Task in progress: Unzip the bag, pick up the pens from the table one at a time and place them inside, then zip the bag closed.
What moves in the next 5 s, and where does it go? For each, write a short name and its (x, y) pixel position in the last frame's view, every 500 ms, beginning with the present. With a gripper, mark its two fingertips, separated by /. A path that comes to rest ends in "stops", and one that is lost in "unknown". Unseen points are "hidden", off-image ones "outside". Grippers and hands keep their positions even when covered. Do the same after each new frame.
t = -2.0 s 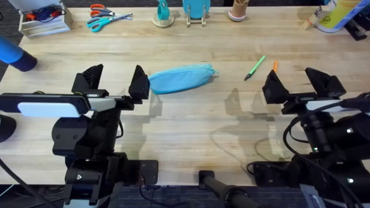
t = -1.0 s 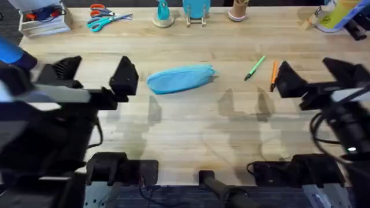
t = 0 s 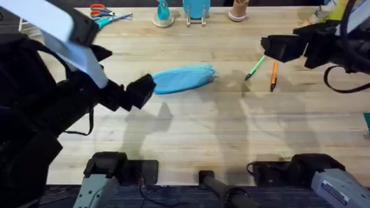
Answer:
robot's left gripper: (113, 53)/(147, 73) (132, 56)/(160, 83) (132, 51)/(159, 80) (134, 55)/(157, 81) (134, 57)/(151, 78) (141, 62)/(154, 83) (142, 63)/(154, 85) (151, 66)/(160, 89) (154, 66)/(163, 88) (158, 76)/(159, 77) (159, 77)/(159, 77)

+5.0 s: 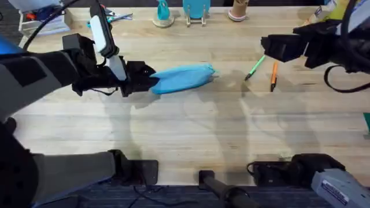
robot's right gripper: (265, 37)/(295, 29) (259, 36)/(288, 23) (238, 55)/(253, 36) (240, 45)/(256, 43) (244, 35)/(256, 51) (238, 44)/(250, 61) (220, 55)/(233, 70) (209, 59)/(222, 73) (205, 55)/(218, 70) (199, 53)/(212, 68) (203, 58)/(209, 65)

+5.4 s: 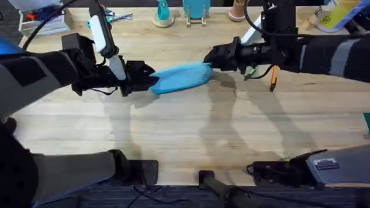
light blue zippered pouch: (181, 78) (181, 76) (181, 75) (182, 73) (183, 69) (184, 65) (185, 63) (187, 63) (186, 69) (183, 76) (182, 77)
robot's right gripper: (206, 61)/(206, 61) (205, 57)/(205, 57) (204, 55)/(204, 55) (204, 50)/(204, 50) (203, 41)/(203, 41) (201, 35)/(201, 35) (202, 30)/(202, 30) (207, 23)/(207, 23) outside outside/(220, 5) (224, 6)/(241, 22)

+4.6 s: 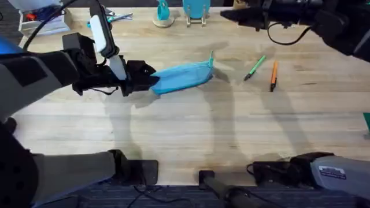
robot's right gripper: outside/(223, 11) (228, 11)/(247, 26) (236, 35)/(257, 51) (229, 41)/(249, 58) (214, 49)/(236, 60) (203, 52)/(224, 61) (201, 55)/(222, 65) (200, 55)/(220, 65) (201, 55)/(217, 63) (210, 61)/(211, 62) (209, 59)/(209, 59)

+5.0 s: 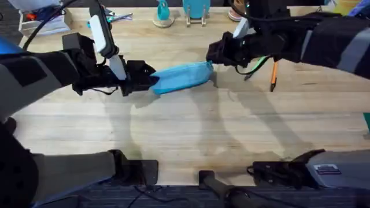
robot's left gripper: (159, 76)/(159, 76) (159, 76)/(159, 76) (159, 76)/(159, 76) (159, 76)/(159, 76) (159, 76)/(159, 76) (159, 76)/(159, 76) (158, 76)/(158, 76) (158, 76)/(158, 76) (155, 66)/(162, 85) (156, 68)/(164, 90) (146, 61)/(156, 84)
robot's right gripper: (209, 59)/(209, 59) (205, 54)/(205, 55) (193, 61)/(193, 61) (183, 59)/(183, 59) (171, 60)/(171, 60) (152, 67)/(152, 67) (147, 67)/(149, 67) (159, 43)/(181, 47) (165, 39)/(186, 44) (166, 44)/(187, 46) (167, 43)/(189, 45)

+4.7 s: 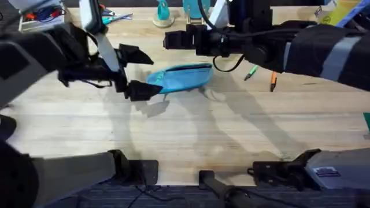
robot's left gripper: (154, 64)/(162, 85) (137, 59)/(151, 80) (127, 64)/(151, 78) (128, 66)/(153, 80) stops
robot's right gripper: (167, 44)/(188, 46) (169, 42)/(190, 45) (172, 40)/(193, 43) (177, 43)/(199, 40) (186, 42)/(208, 25) (191, 44)/(204, 19) (201, 40)/(201, 40) (207, 56)/(207, 56) (199, 40)/(199, 40) (196, 57)/(196, 57) (196, 65)/(196, 65)

